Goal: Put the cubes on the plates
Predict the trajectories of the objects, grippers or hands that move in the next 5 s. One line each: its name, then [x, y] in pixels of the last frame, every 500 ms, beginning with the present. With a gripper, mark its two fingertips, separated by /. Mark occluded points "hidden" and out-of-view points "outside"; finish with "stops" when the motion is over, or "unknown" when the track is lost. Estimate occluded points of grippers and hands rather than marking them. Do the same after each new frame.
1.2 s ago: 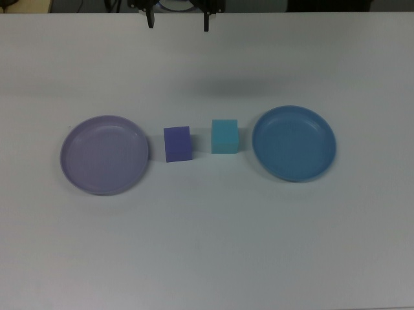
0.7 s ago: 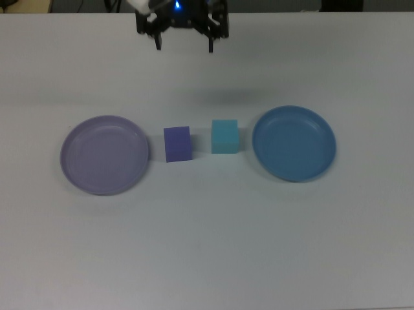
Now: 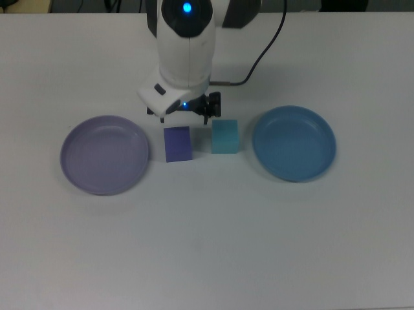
purple cube: [178, 144] [177, 145] [146, 148] [113, 150] [99, 151] stops
turquoise cube: [225, 136] [225, 136] [225, 136] [225, 136] [225, 136] [225, 136] [225, 136] [221, 137] [232, 133] [267, 125] [284, 131]
gripper: [165, 119]/[204, 121] [159, 145]/[193, 146] [153, 150]/[179, 152] [84, 143]/[109, 148] [86, 144]/[123, 150] [167, 129]/[207, 126] [202, 134]/[239, 128] [207, 138]/[240, 133] [206, 131]/[230, 128] [263, 118]/[287, 115] [271, 132]/[299, 130]

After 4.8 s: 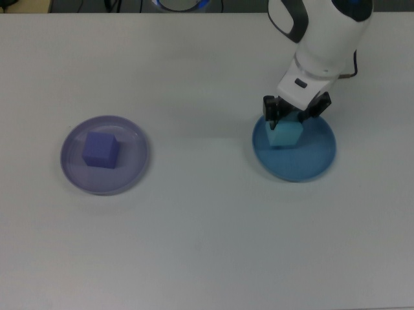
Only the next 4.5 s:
gripper: [274, 127]/[296, 126] [274, 120]/[316, 122] [194, 38]/[242, 46] [170, 19]/[220, 27] [148, 15]/[198, 23] [147, 17]/[198, 24] [147, 20]/[198, 27] [145, 20]/[196, 28] [135, 24]/[185, 33] [132, 24]/[183, 33]

